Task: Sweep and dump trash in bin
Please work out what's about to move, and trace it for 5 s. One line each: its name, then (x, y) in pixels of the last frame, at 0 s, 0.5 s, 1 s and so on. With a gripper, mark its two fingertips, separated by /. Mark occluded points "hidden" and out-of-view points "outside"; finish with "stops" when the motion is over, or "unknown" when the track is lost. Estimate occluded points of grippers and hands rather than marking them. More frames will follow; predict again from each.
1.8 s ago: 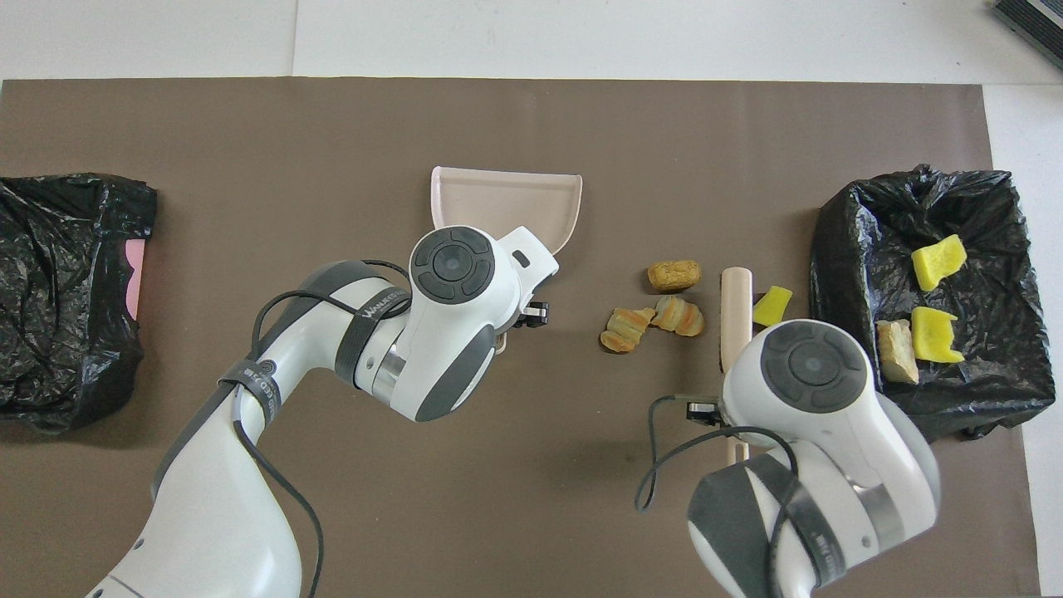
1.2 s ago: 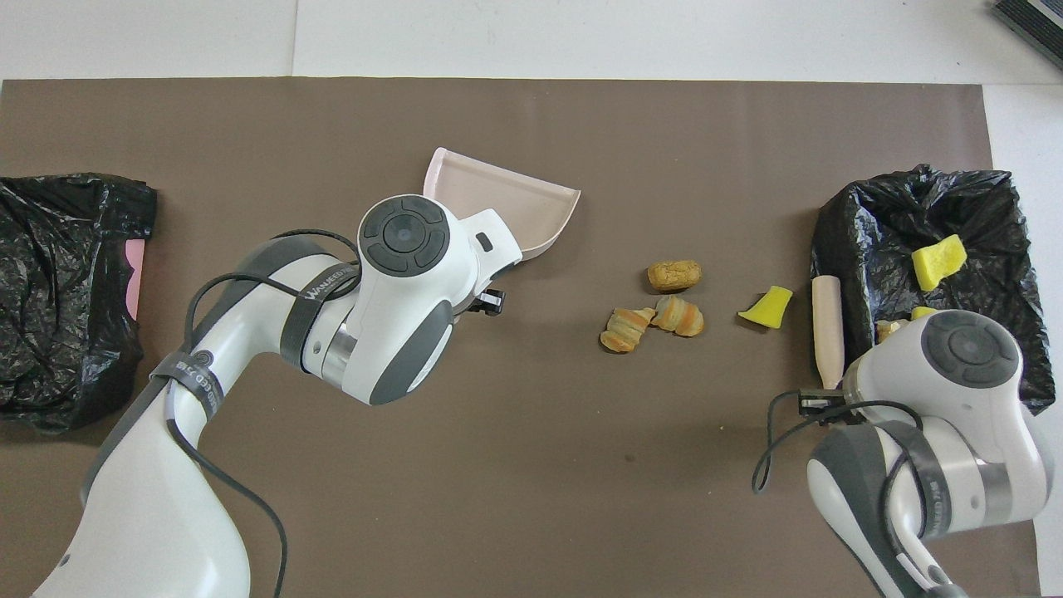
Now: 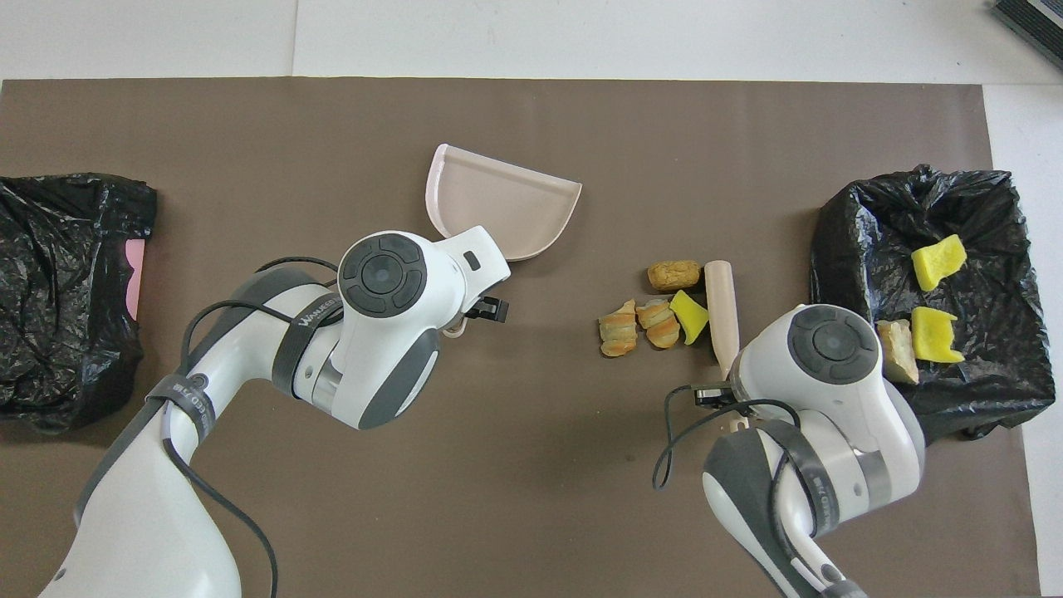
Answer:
pale pink dustpan: (498, 211) (494, 209) (485, 199) (453, 248) (455, 302) (470, 310) (469, 312) (466, 313) (467, 313) (468, 301) (423, 268)
beige hand brush: (728, 349) (734, 343) (733, 346) (724, 347) (704, 349) (665, 355) (583, 348) (521, 352) (537, 346) (595, 342) (594, 371)
brown bread roll: (673, 274) (673, 274) (673, 274) (671, 274) (662, 274) (630, 275) (559, 259) (506, 253) (489, 255) (478, 242) (422, 204)
striped croissant piece: (618, 331) (618, 331) (618, 331) (617, 331) (610, 331) (578, 337) (515, 350) (473, 359) (474, 357) (483, 341) (445, 305)
striped croissant piece: (658, 322) (658, 322) (658, 322) (656, 322) (643, 323) (608, 327) (534, 324) (477, 323) (469, 322) (472, 307) (426, 274)
yellow and green sponge piece: (689, 316) (692, 316) (693, 316) (686, 316) (672, 316) (638, 319) (559, 310) (497, 304) (496, 306) (507, 295) (460, 256)
robot's left gripper: (487, 307)/(428, 293) (471, 299)/(450, 294) (448, 290)/(429, 282) (354, 306)/(343, 287) (363, 338)/(357, 318) (375, 347)/(370, 327) (375, 349)/(369, 329) (375, 350)/(369, 330) (377, 364)/(370, 344) (386, 362)/(376, 344) (363, 339)/(349, 324)
robot's right gripper: (741, 401)/(724, 401) (748, 393)/(731, 393) (747, 396)/(729, 396) (739, 398)/(721, 398) (716, 401)/(699, 400) (672, 409)/(654, 407) (574, 403)/(557, 399) (519, 415)/(502, 414) (542, 413)/(524, 414) (619, 390)/(600, 391) (629, 444)/(608, 446)

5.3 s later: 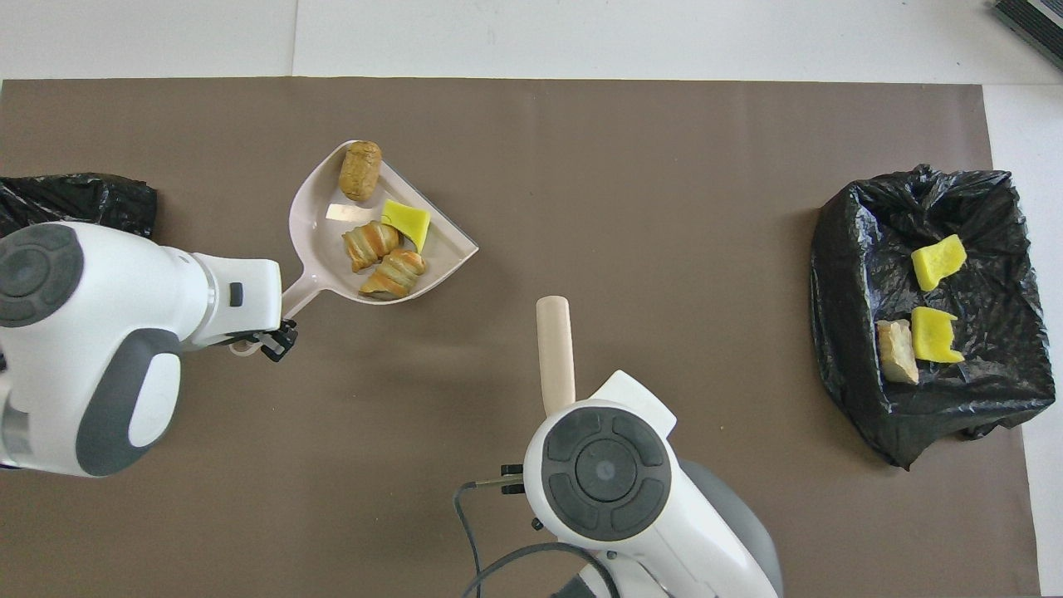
pale pink dustpan: (364, 238) (184, 198) (31, 212) (1, 289) (0, 348) (0, 350) hidden (0, 282) (53, 218) (177, 156) (340, 143)
beige hand brush: (560, 397) (504, 448) (493, 482) (496, 491) (505, 495) stops
brown bread roll: (359, 169) (162, 133) hidden hidden hidden (5, 277) (19, 276) (23, 276) (23, 276) (23, 276) hidden
striped croissant piece: (394, 274) (234, 225) (55, 230) (2, 303) hidden (18, 369) (13, 360) (5, 358) (2, 359) (2, 359) hidden
striped croissant piece: (370, 244) (198, 205) (26, 208) hidden hidden (2, 331) (10, 319) hidden (5, 319) (5, 319) hidden
yellow and green sponge piece: (405, 223) (228, 171) (48, 173) (2, 258) (0, 324) (29, 319) (49, 317) (54, 317) (53, 317) (53, 317) hidden
robot's left gripper: (284, 325)/(267, 310) (127, 311)/(105, 300) outside outside outside outside outside outside outside (95, 259)/(71, 245) (323, 255)/(299, 251)
robot's right gripper: (578, 475)/(557, 476) (510, 519)/(490, 520) (506, 548)/(487, 549) (509, 556)/(491, 557) (523, 551)/(487, 553) (548, 537)/(479, 540) (602, 477)/(524, 487) (675, 413)/(593, 429) (776, 365)/(691, 373) (887, 325)/(804, 335) (1008, 303)/(915, 304)

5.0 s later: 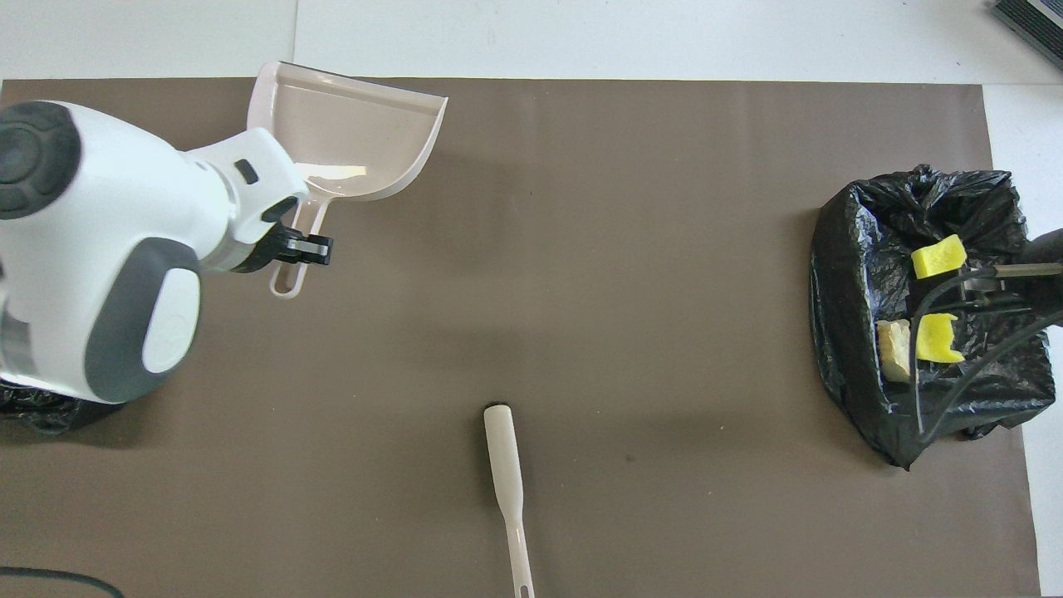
pale pink dustpan: (340, 143) (466, 180) (510, 209) (516, 228) stops
robot's left gripper: (323, 255)/(299, 251) (478, 277)/(457, 278) (515, 302)/(494, 302) (532, 315)/(511, 317) (523, 280)/(463, 295) (429, 276)/(366, 289) (318, 308)/(250, 314) (243, 334)/(171, 336) (146, 345)/(71, 343) (71, 320)/outside (63, 296)/outside
robot's right gripper: (1008, 303)/(915, 304) (1044, 293)/(954, 284) (1037, 278)/(947, 265) (1032, 249)/(942, 238) stops

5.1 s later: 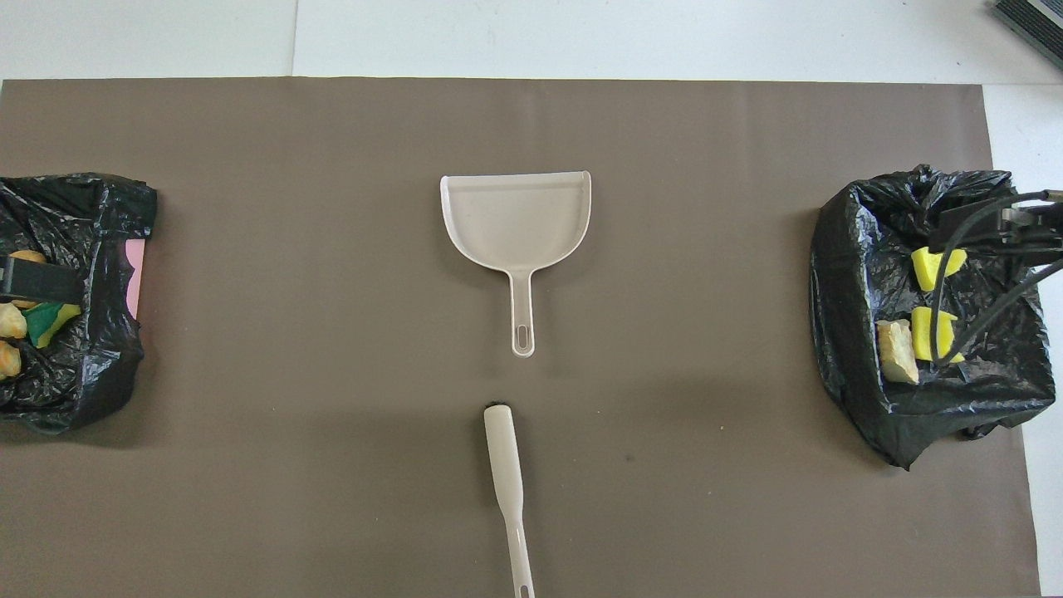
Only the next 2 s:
robot's left gripper: (74, 293)/outside (57, 286)/outside (40, 284)/outside (47, 284)/outside (52, 294)/outside

